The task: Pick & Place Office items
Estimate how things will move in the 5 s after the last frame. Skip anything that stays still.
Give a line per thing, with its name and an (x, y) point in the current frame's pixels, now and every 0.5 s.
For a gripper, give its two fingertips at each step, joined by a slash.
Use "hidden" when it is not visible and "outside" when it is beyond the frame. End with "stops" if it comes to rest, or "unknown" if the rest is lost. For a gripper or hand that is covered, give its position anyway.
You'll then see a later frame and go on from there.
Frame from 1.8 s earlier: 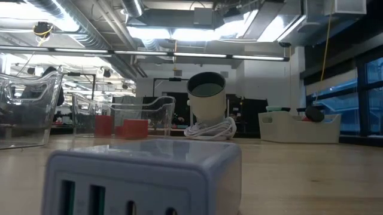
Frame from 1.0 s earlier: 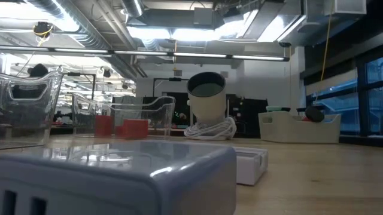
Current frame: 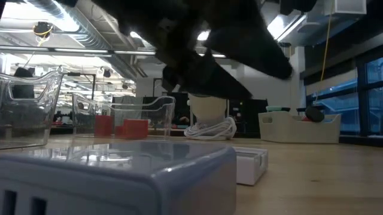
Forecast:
small white box: (233, 165) (233, 165) (222, 151) (207, 133) (193, 116) hidden hidden hidden hidden hidden hidden
robot's left gripper: (246, 94)/(283, 71) (238, 119)/(279, 116) (222, 148)/(260, 160) (211, 166)/(225, 183) (203, 133)/(203, 133) (90, 26)/(87, 23) outside outside outside outside outside
robot's right gripper: outside/(280, 13) outside/(281, 14) outside/(281, 14) outside/(282, 14) outside/(282, 15) outside/(292, 13) outside/(281, 18) outside/(280, 18) outside/(276, 20) outside/(276, 20) outside/(298, 10)

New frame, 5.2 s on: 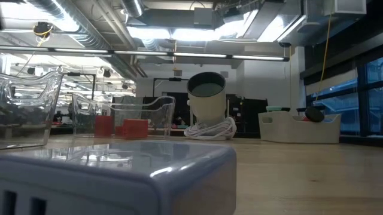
red box: hidden hidden hidden hidden hidden hidden hidden hidden (199, 3) (199, 2) (129, 8)
robot's left gripper: outside (38, 1)/outside (38, 2)/outside (38, 2)/outside (52, 1)/outside (107, 0)/outside outside (189, 8)/outside (194, 10)/outside (197, 2)/outside (194, 4)/outside
robot's right gripper: outside outside outside outside outside outside/(269, 11) outside/(221, 2) (209, 17)/(212, 14) (207, 16)/(210, 14) (208, 17)/(210, 14) outside

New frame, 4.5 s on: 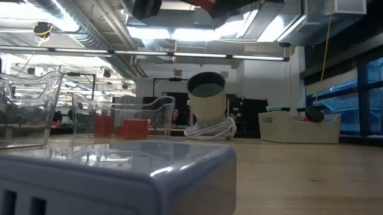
red box: (199, 2) (129, 8) (60, 14) hidden hidden hidden hidden hidden hidden hidden hidden
robot's left gripper: (197, 2)/outside (194, 4)/outside (124, 13)/(126, 6) outside outside outside outside outside outside (87, 10)/(83, 4) (107, 2)/(105, 1)
robot's right gripper: (208, 17)/(210, 14) outside outside outside outside outside outside outside outside outside outside

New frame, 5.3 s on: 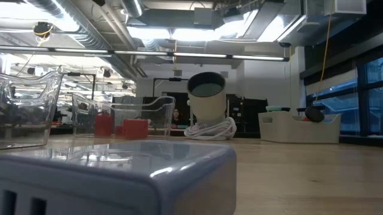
teal box: hidden hidden hidden hidden hidden hidden hidden (246, 6) (220, 7) (214, 11) (207, 15)
robot's left gripper: (103, 5)/(101, 2) (101, 6)/(98, 2) (102, 5)/(99, 2) (101, 5)/(98, 2) (102, 5)/(100, 2) outside outside outside outside (193, 19)/outside (194, 23)/(204, 10)
robot's right gripper: outside outside outside outside outside outside (331, 29)/(333, 42) outside (205, 9)/(208, 9) (197, 17)/(200, 17) (197, 18)/(200, 18)

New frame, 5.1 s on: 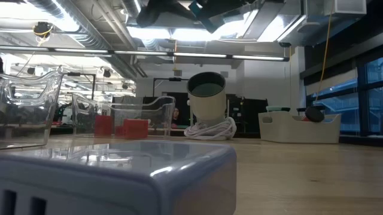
robot's left gripper: (196, 21)/(203, 10) (196, 19)/(201, 12) (197, 19)/(201, 13) (109, 20)/(112, 14) outside outside outside outside outside (15, 8)/outside (32, 12)/outside
robot's right gripper: (197, 18)/(200, 18) (197, 19)/(200, 18) (226, 1)/(224, 17) (277, 7)/(268, 34) (270, 13)/(264, 35) (268, 12)/(264, 35) (261, 15)/(261, 35) (261, 15)/(260, 35) (267, 12)/(259, 34) outside/(228, 28) outside/(164, 31)

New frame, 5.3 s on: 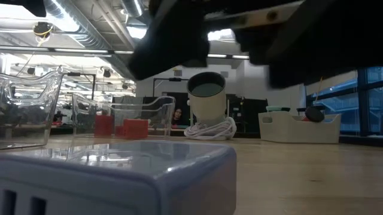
gray USB charger: (114, 188) (114, 188) (124, 186) (158, 113) hidden hidden hidden hidden hidden hidden (134, 70)
robot's left gripper: (41, 14)/outside (44, 15)/outside (45, 15)/outside (52, 16)/outside outside outside outside outside outside (166, 30)/(172, 22) (124, 91)/(130, 91)
robot's right gripper: (247, 70)/(133, 71) (224, 161)/(96, 125) outside/(108, 184) (208, 107)/(156, 125) outside/(188, 10) outside outside outside outside outside (263, 2)/(264, 23)

